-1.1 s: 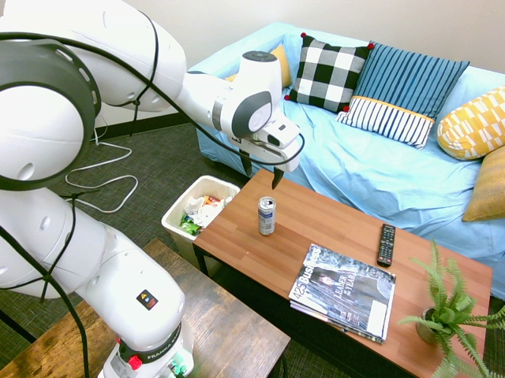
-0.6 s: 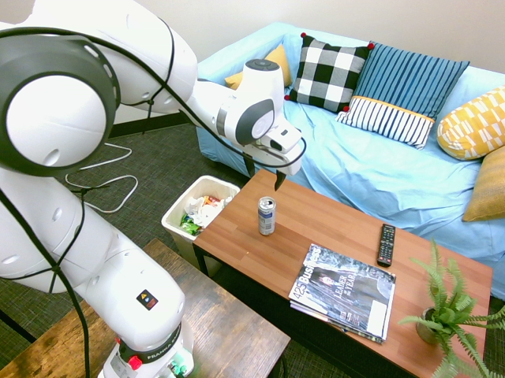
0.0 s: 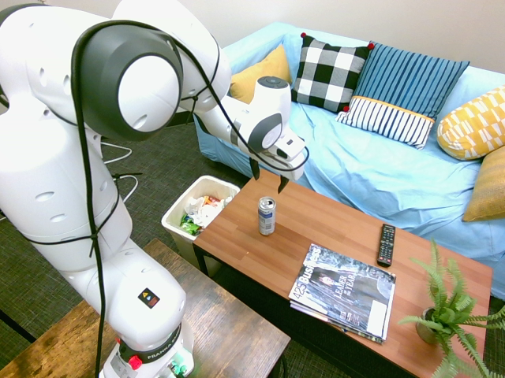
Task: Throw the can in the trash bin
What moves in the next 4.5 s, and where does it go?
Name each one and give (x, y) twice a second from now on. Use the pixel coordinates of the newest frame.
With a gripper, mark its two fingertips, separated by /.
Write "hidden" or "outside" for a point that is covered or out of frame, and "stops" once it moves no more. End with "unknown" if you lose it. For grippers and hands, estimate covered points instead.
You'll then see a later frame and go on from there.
silver and blue drink can: (267, 216) (267, 216) (267, 216) (267, 216) (267, 216) (266, 213) (245, 183) (225, 174) (208, 175) (191, 177)
gripper: (280, 190)/(260, 177) (277, 195)/(258, 183) (276, 201)/(259, 189) (272, 210)/(255, 198) (273, 213)/(256, 200) (271, 210)/(261, 202) (254, 174)/(243, 168) (222, 155)/(211, 150) (201, 153)/(189, 150) (194, 167)/(182, 164)

